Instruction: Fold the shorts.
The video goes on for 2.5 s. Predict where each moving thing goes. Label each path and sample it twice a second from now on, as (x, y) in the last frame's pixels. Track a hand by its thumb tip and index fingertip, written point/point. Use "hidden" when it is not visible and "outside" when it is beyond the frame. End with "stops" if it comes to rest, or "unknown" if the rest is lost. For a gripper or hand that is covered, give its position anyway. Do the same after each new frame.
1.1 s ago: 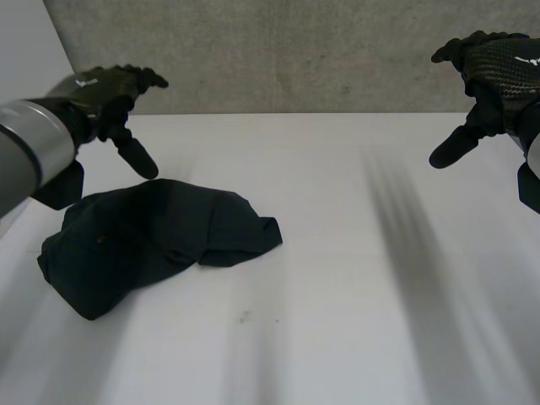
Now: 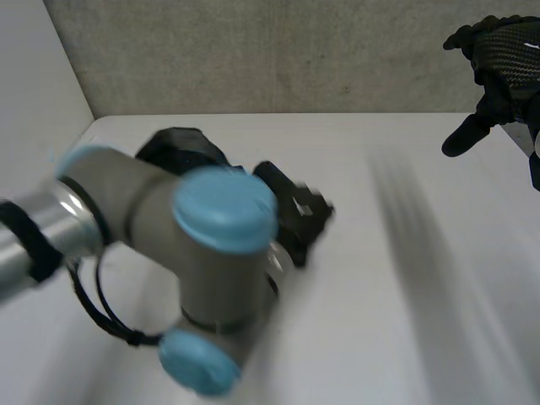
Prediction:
dark green shorts: (173, 236) (192, 246) (212, 255) (229, 255) (244, 242) (326, 251)
left robot hand: (261, 167)/(231, 168) (209, 202)/(197, 185) (157, 237)/(162, 202) (137, 261)/(154, 217) (166, 268)/(186, 229) (311, 320)/(326, 278)
right robot hand: (447, 151)/(445, 46) (375, 226)/(363, 143) (302, 301)/(280, 239) (279, 319)/(254, 274) (329, 251)/(313, 217) (392, 177)/(375, 134)

